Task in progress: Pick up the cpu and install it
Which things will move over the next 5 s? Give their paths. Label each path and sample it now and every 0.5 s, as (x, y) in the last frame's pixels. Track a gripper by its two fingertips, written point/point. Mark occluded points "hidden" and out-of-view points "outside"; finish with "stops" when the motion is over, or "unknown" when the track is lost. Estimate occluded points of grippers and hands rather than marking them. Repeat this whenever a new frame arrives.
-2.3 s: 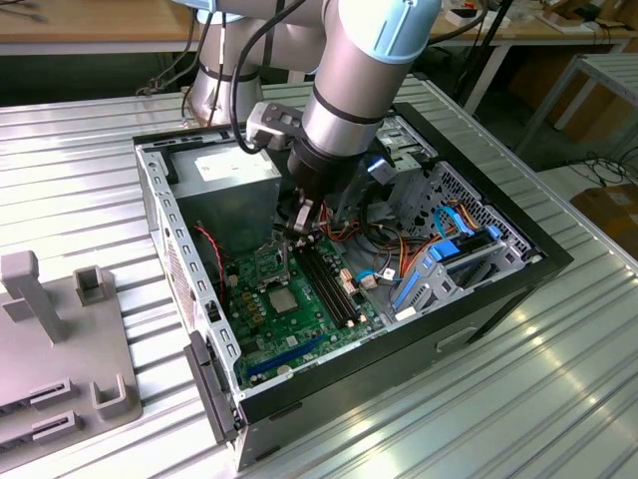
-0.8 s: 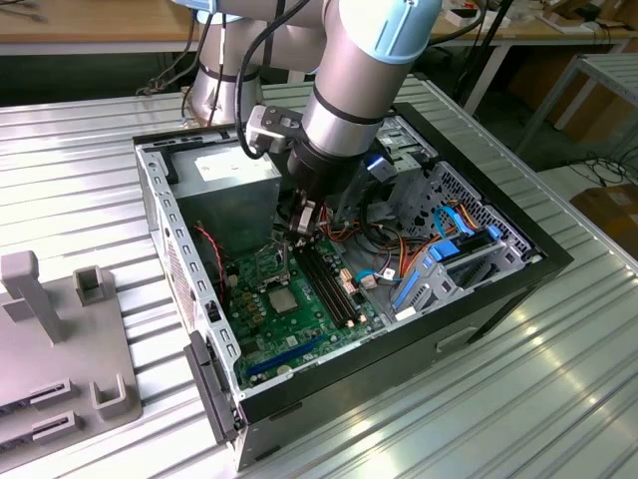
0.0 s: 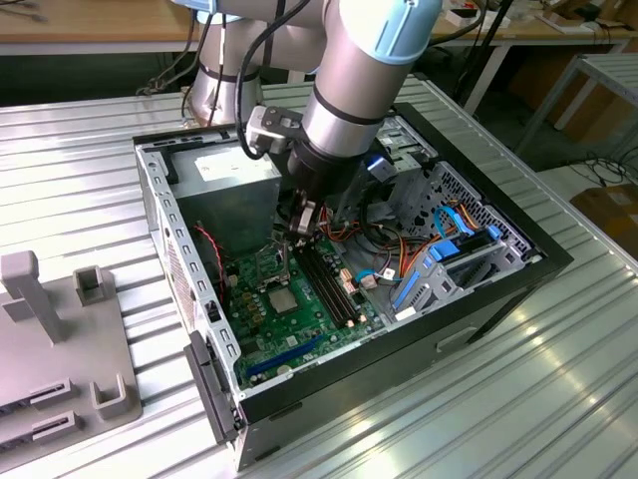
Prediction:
metal CPU socket cover frame: (272, 266) (273, 269) (273, 271) (275, 277) (277, 284) (280, 292) (282, 299) stops
gripper: (292, 238)/(292, 239) (298, 249)/(298, 250) (299, 251)/(299, 253) (300, 253)/(300, 254) (302, 256)/(302, 257) (303, 258)/(302, 259) (303, 258)/(303, 259) (303, 258)/(303, 259) (308, 254)/(307, 255) (308, 250)/(308, 251) (308, 246)/(308, 247)

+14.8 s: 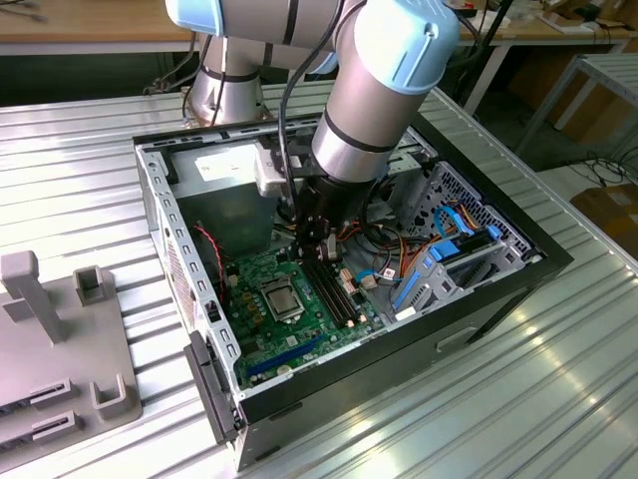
gripper: (298, 257)/(299, 259) (302, 257)/(303, 258) (301, 257)/(301, 259) (299, 258)/(299, 260) (299, 259)/(299, 260) (299, 260)/(300, 262) (299, 263)/(300, 264) (300, 264)/(300, 265) (300, 265)/(300, 266) (300, 266)/(300, 268) (301, 271)/(301, 272)

